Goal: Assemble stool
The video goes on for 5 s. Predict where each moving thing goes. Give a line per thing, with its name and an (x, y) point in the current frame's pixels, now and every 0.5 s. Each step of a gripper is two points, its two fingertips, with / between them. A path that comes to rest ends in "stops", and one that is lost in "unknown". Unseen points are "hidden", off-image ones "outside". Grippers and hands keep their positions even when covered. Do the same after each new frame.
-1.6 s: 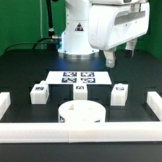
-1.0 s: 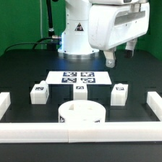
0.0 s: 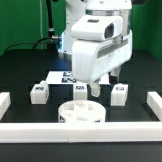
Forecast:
round white stool seat: (82, 115) (82, 116) (82, 116) (82, 116) (86, 115) (94, 116) (115, 117) (137, 117) (138, 116) (137, 115) (137, 115)
gripper: (98, 94)/(112, 84) (90, 107)/(104, 96) (90, 112)/(104, 101) (93, 111)/(102, 104) (97, 108)/(98, 107) (99, 108)/(100, 107) (123, 109)/(123, 109) (142, 109)/(143, 109) (144, 109)/(144, 109) (137, 105)/(145, 95) (117, 90)/(129, 81)

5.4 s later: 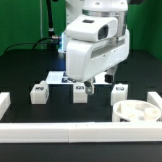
white stool leg with tags: (119, 94) (119, 94) (119, 94) (119, 94) (119, 94) (119, 94) (119, 94) hidden hidden (121, 88) (121, 81)
gripper: (92, 92)/(107, 83) (90, 91)/(112, 84) (99, 91)/(127, 90) (103, 93)/(131, 93) (102, 93)/(129, 93) (104, 91)/(132, 91) (102, 91)/(128, 91) (104, 95)/(130, 95) (111, 96)/(127, 96) (113, 92)/(126, 91) (113, 81)/(127, 80)

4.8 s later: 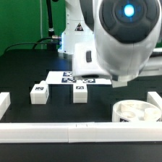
white stool leg with tags: (119, 78) (123, 85) (130, 80) (137, 77) (144, 81) (149, 83) (151, 86) (153, 87) (156, 90) (156, 91) (156, 92)
gripper: (112, 78)/(126, 77) (115, 86)/(130, 84) (120, 73)/(136, 71) (129, 73)/(147, 71) (137, 77)/(154, 75) (138, 77)/(156, 75) (142, 83)/(159, 80) (145, 83)/(161, 80) (149, 85)/outside (147, 86)/outside (147, 88)/outside

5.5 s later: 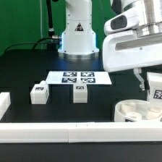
white stool leg with tags: (157, 93) (156, 93) (153, 94) (153, 94) (153, 94) (153, 94) (153, 94) (153, 94) (153, 94) (152, 95) (152, 96)
gripper: (149, 89)/outside (149, 89)/outside (139, 88)/outside (136, 79)/outside (136, 79)/outside (137, 79)/outside (139, 79)/(161, 70) (147, 83)/(156, 73) (152, 89)/(151, 78) (151, 88)/(150, 80) (150, 87)/(152, 82)

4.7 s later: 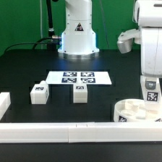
white stool leg with tags: (151, 95) (152, 96) (155, 96) (155, 96) (156, 96) (157, 97) stops
gripper: (151, 87)/(150, 81) (149, 87)/(154, 82) (148, 85)/(161, 83) (147, 84)/outside (150, 83)/outside (156, 83)/outside (155, 80)/outside (154, 76)/outside (153, 72)/outside (153, 74)/outside (161, 76)/outside

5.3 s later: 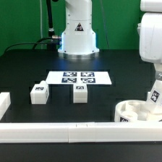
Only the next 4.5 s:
round white stool seat: (139, 115) (139, 115) (139, 115) (139, 115) (139, 115) (138, 113) (137, 112) (138, 113) stops
gripper: outside outside outside/(155, 78) outside/(152, 86) outside/(155, 88) (160, 94)/(155, 88) (155, 93)/(158, 88) (152, 92)/outside (149, 91)/outside (149, 91)/outside

